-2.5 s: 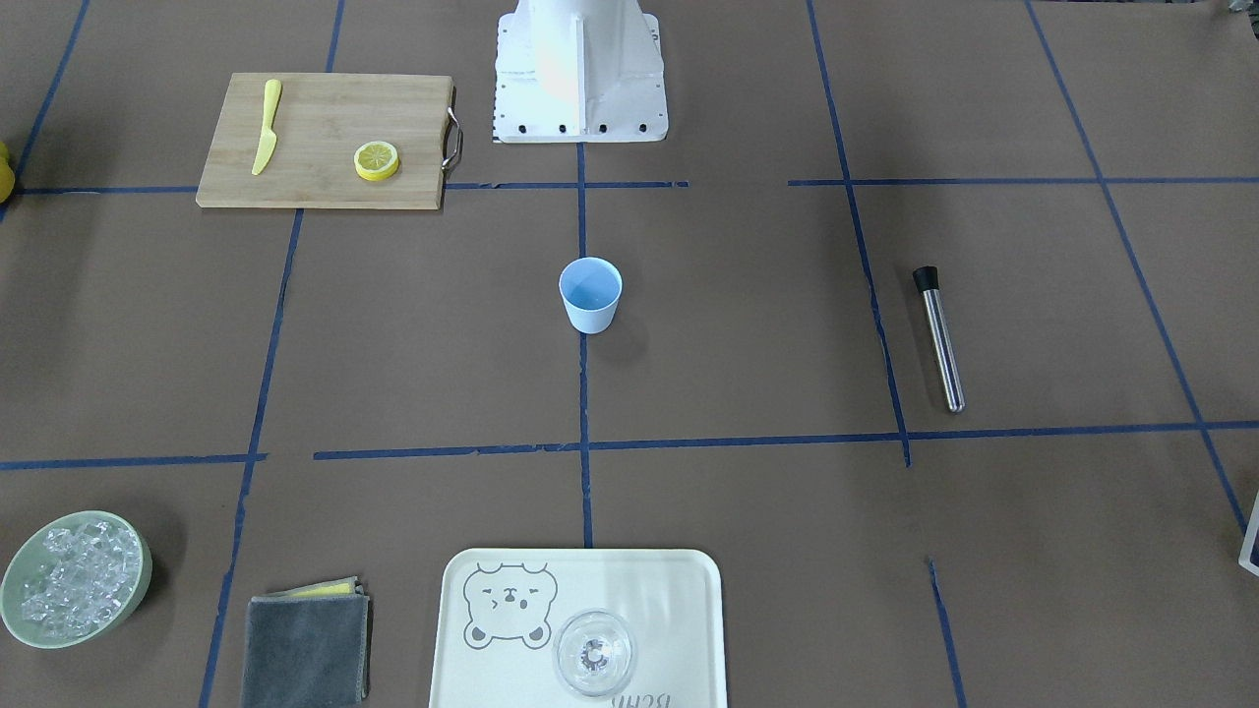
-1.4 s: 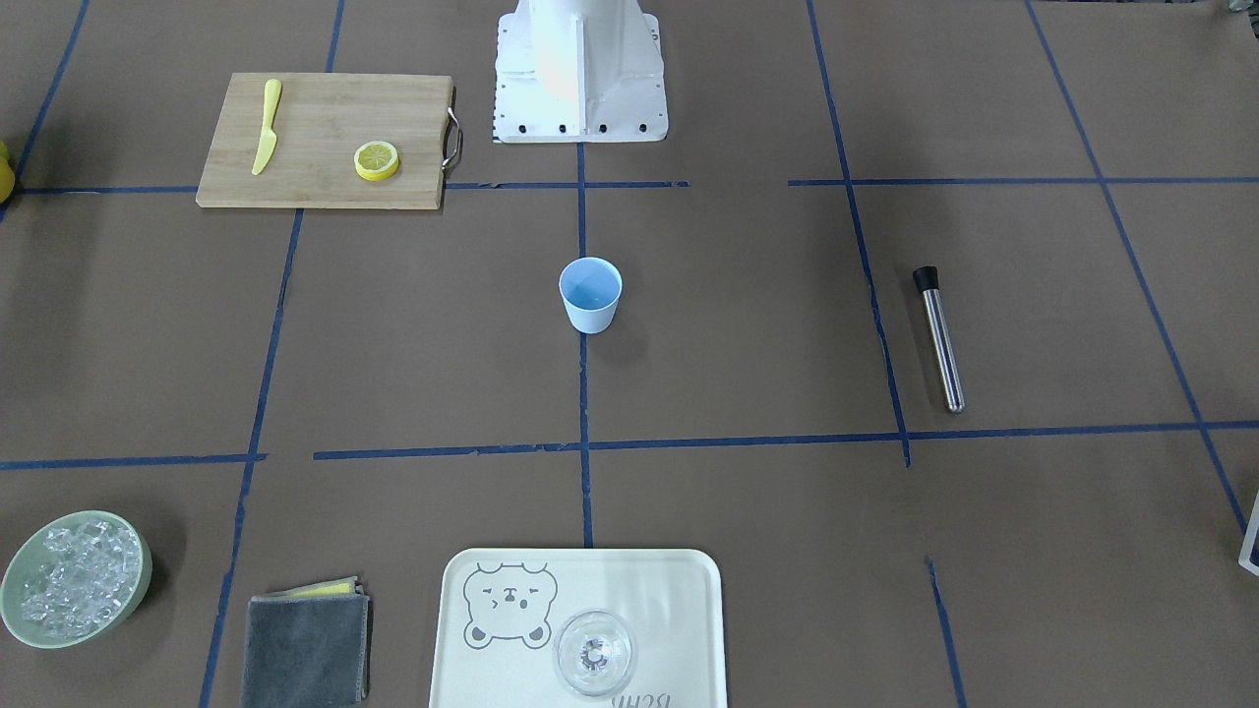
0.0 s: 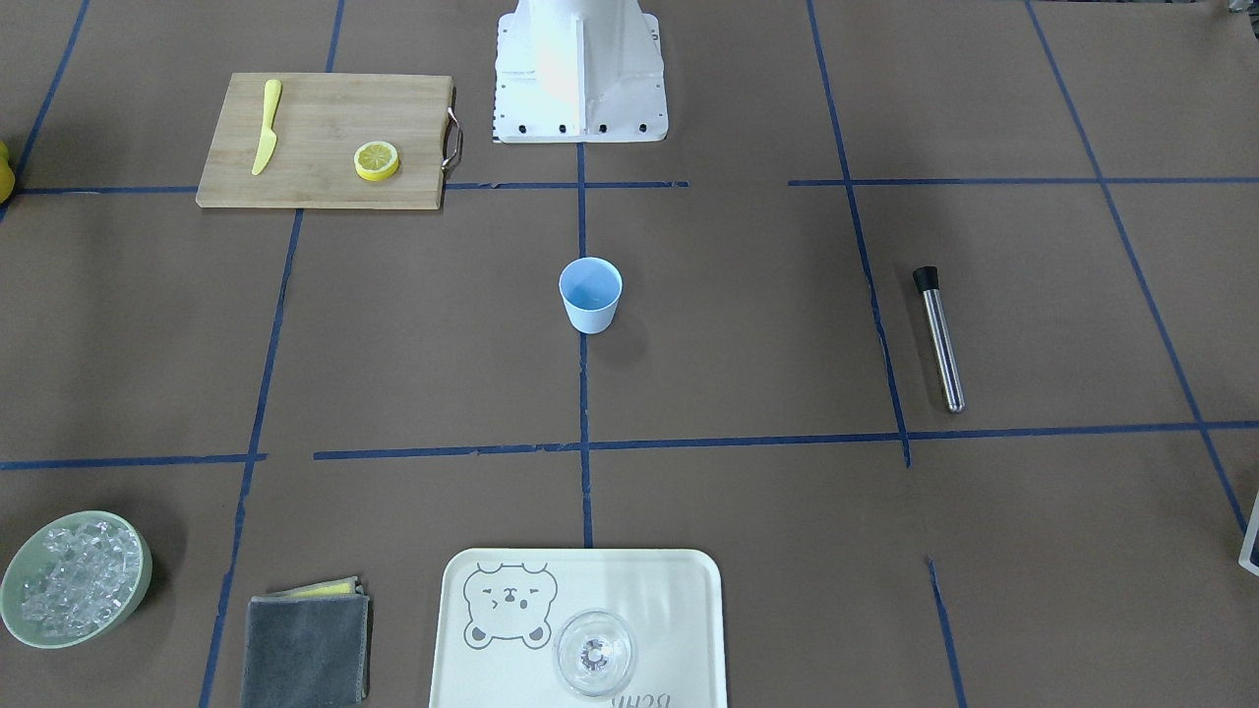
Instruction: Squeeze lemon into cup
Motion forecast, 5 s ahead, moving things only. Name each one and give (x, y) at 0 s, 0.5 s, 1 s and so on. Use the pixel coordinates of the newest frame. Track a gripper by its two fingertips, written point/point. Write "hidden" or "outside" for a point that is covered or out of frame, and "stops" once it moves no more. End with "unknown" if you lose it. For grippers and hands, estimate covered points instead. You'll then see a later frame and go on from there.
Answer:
robot's right gripper: (13, 228)/outside (187, 204)/(109, 218) (319, 184)/(249, 191) (392, 169)/(325, 171) (402, 165)/(338, 167) (402, 170)/(339, 174) (407, 162)/(345, 167) (405, 161)/(345, 165) (402, 164)/(348, 168) stops

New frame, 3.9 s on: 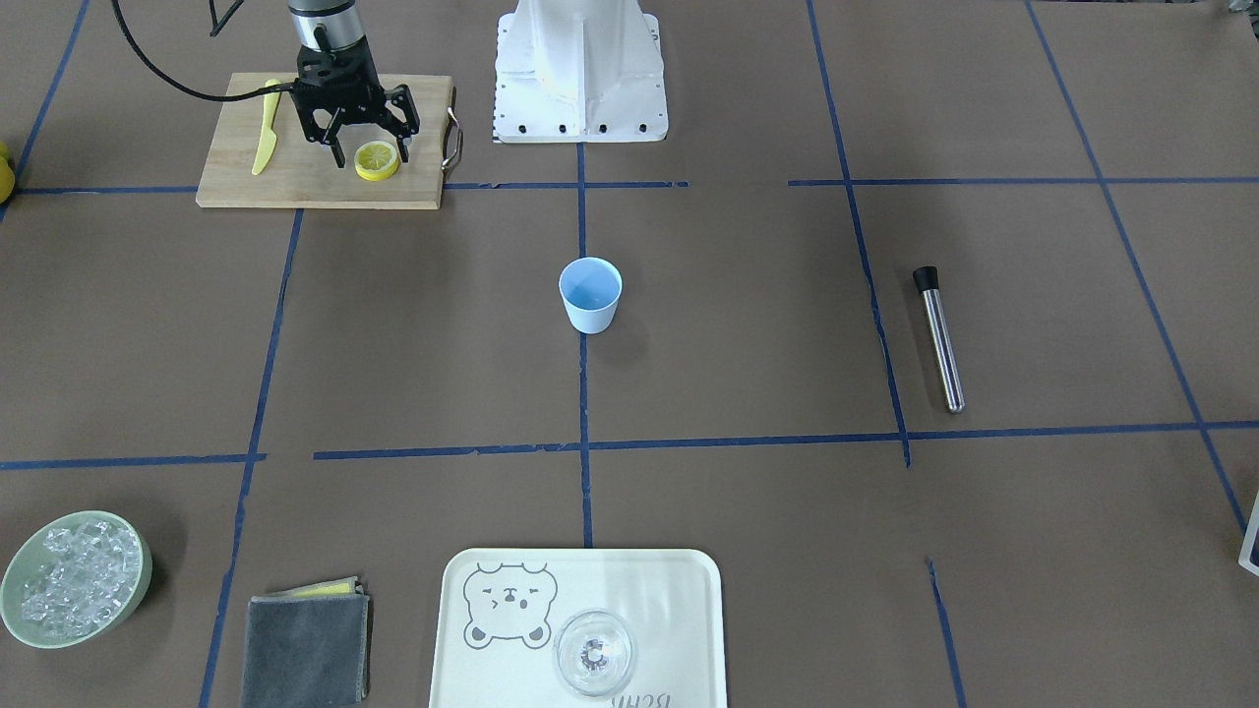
yellow lemon slice: (376, 159) (376, 159) (376, 159) (376, 159) (379, 159) (399, 160) (421, 161) (460, 175) (526, 209) (557, 237) (576, 263)
robot's right gripper: (402, 163)/(347, 167) (402, 163)/(349, 167) (400, 164)/(354, 168) (398, 164)/(357, 167) (399, 158)/(361, 161) (393, 159)/(360, 162) (420, 161)/(385, 161) (480, 163)/(443, 162) (541, 202)/(503, 200) (616, 248)/(578, 244) (608, 271)/(578, 267)

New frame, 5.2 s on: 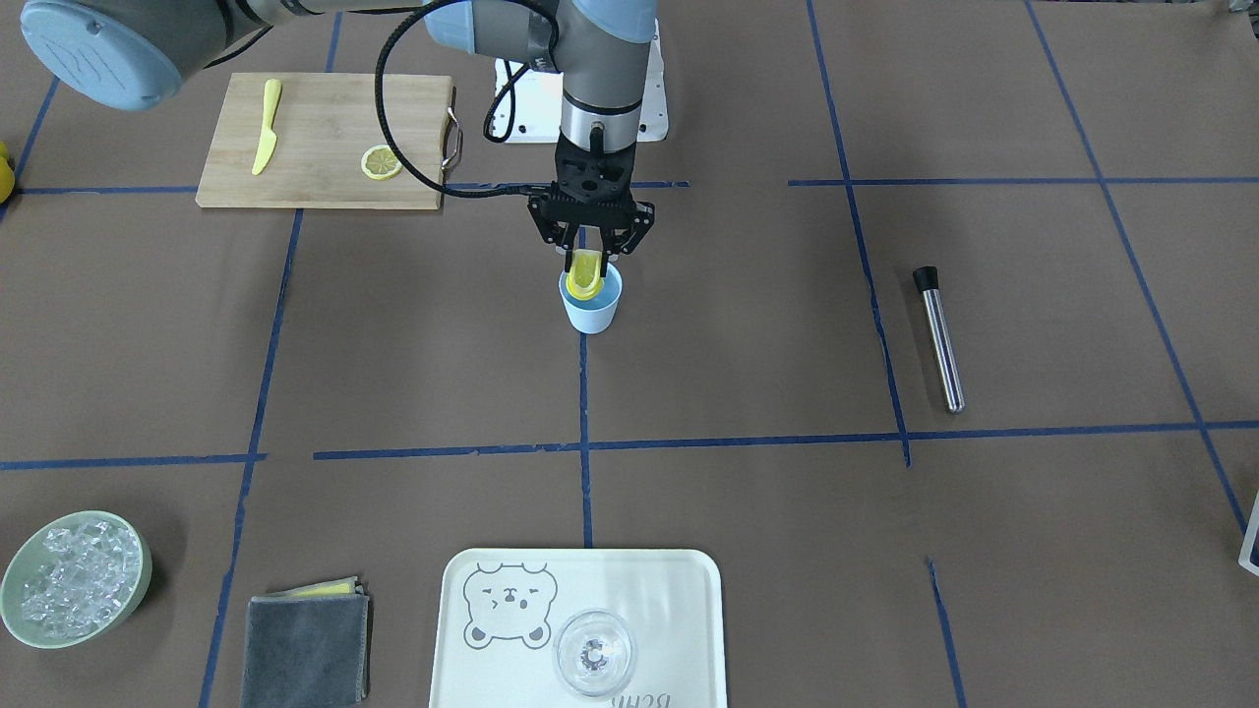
robot's left gripper: outside outside outside outside outside outside/(1186, 262) (1121, 317)/(1056, 302) (1036, 341)/(996, 337) (994, 383)/(955, 380) (975, 382)/(938, 379) (966, 379)/(930, 376)
robot's right gripper: (601, 273)/(571, 269) (617, 269)/(555, 261) (598, 272)/(522, 270) (424, 335)/(337, 356) (87, 380)/outside outside outside stops

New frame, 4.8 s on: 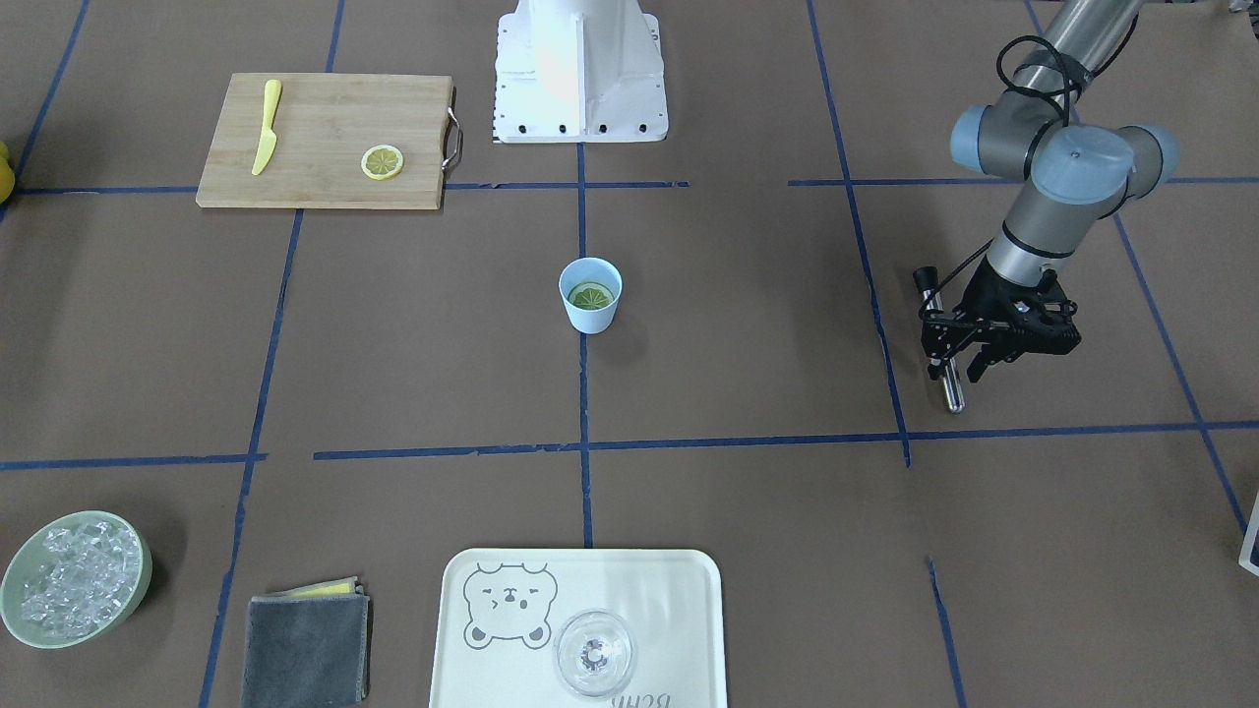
steel muddler with black tip: (940, 338) (941, 338) (942, 338) (929, 349) (901, 363) (854, 326) (714, 235) (612, 224) (592, 242) (572, 260) (570, 266)
robot's left gripper: (969, 379)/(932, 377) (964, 378)/(928, 375) (958, 377)/(930, 375) (944, 376)/(924, 373) (907, 396)/(883, 387) (843, 329)/(820, 310) (677, 226)/(658, 200) (610, 238)/(591, 215) (578, 270)/(560, 251) (559, 270)/(542, 253) (562, 289)/(545, 273)

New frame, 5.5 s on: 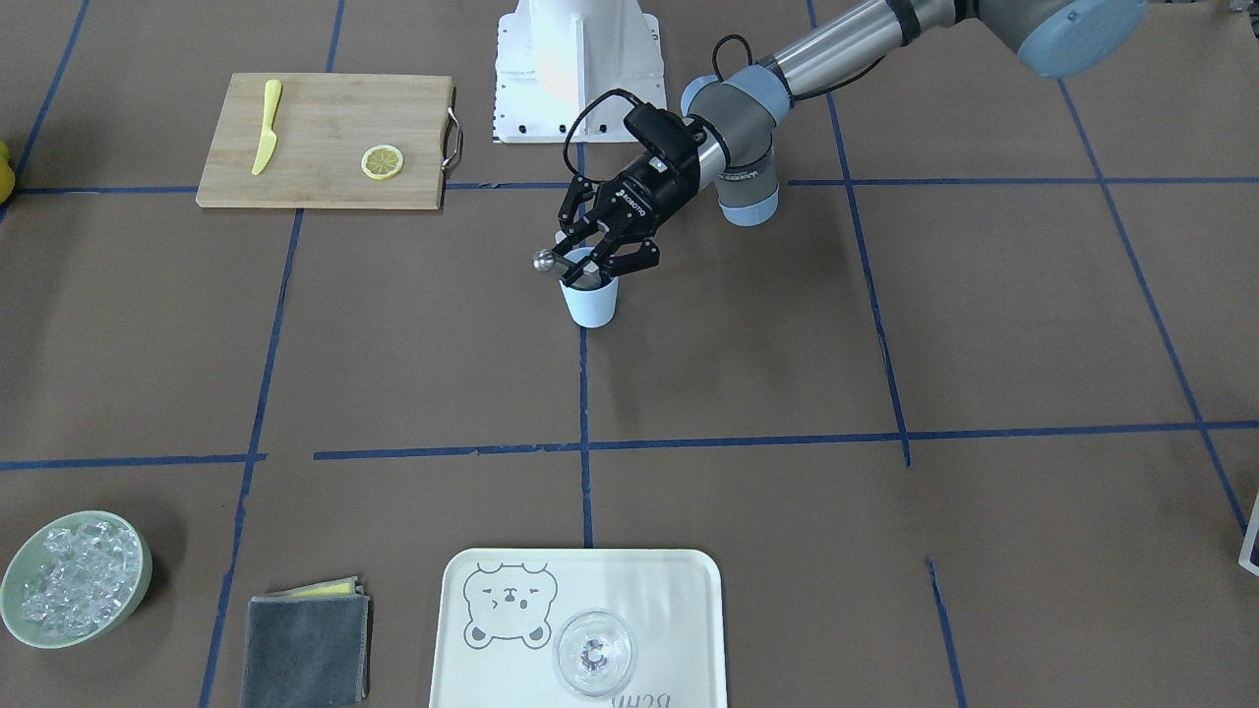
steel muddler with black tip: (569, 271) (592, 281) (616, 290) (687, 304) (801, 322) (915, 339) (966, 343) (950, 332) (934, 321) (926, 321) (919, 321)
robot's left gripper: (557, 285)/(541, 269) (552, 257)/(534, 239) (607, 292)/(586, 274) (659, 338)/(636, 322) (816, 392)/(790, 379) (942, 385)/(914, 379) (995, 365)/(970, 363) (995, 368)/(975, 369) (946, 358)/(926, 360) (930, 354)/(910, 355) (942, 353)/(905, 353)

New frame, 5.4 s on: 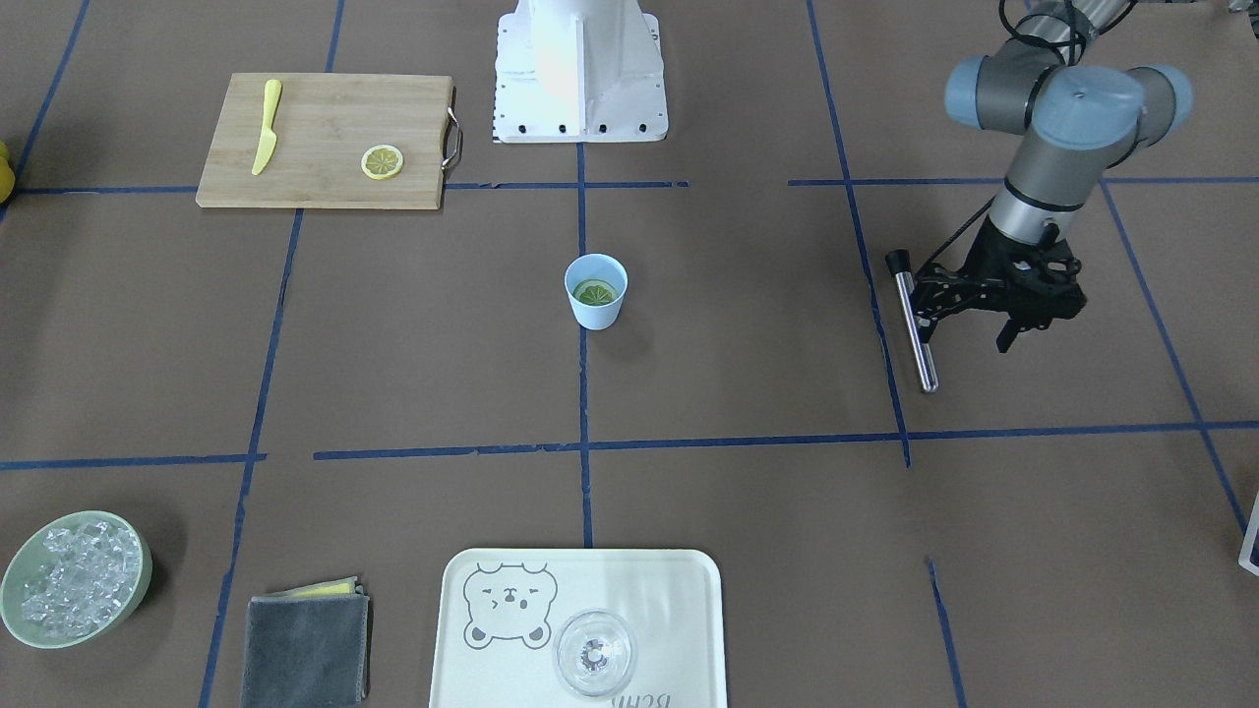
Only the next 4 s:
robot's left gripper: (993, 350)/(922, 341) outside/(1239, 326) outside outside stops

